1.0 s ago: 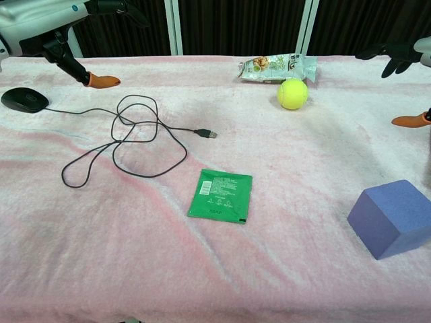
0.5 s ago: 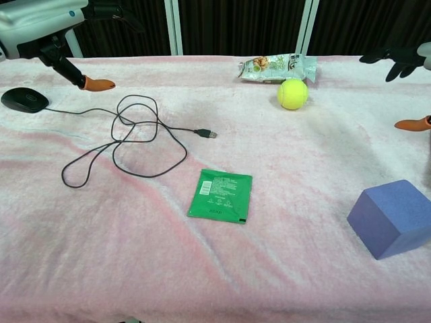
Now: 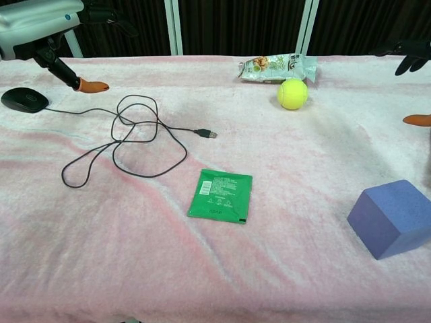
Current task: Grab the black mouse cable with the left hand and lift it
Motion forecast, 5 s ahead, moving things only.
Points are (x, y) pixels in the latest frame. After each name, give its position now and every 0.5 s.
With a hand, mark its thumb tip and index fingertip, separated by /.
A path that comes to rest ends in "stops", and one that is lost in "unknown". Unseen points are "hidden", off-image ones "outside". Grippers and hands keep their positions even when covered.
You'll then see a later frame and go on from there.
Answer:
black mouse cable: (129, 137) (129, 137) (129, 137) (129, 137) (129, 137) (129, 137) (129, 137) (129, 137) (129, 137) (129, 134) (124, 129)
left hand: (108, 87)/(137, 36) (91, 92)/(119, 43) (111, 107)/(138, 70) (186, 127)/(205, 103) (201, 132)/(213, 114) (204, 134)/(212, 121) (201, 136)/(207, 125) (204, 138)/(208, 131) (203, 137)/(207, 131) (198, 115)/(203, 110) (176, 76)/(182, 69)

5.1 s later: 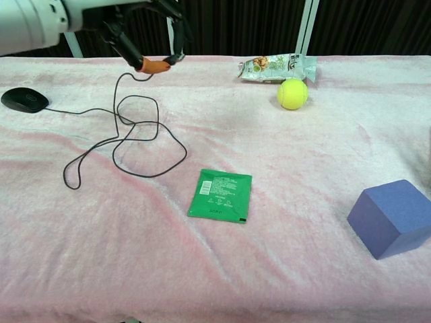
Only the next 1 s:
black mouse cable: (123, 128) (120, 134) (127, 144)
left hand: (170, 66)/(177, 58) (139, 83)/(149, 68) (186, 128)/(201, 112)

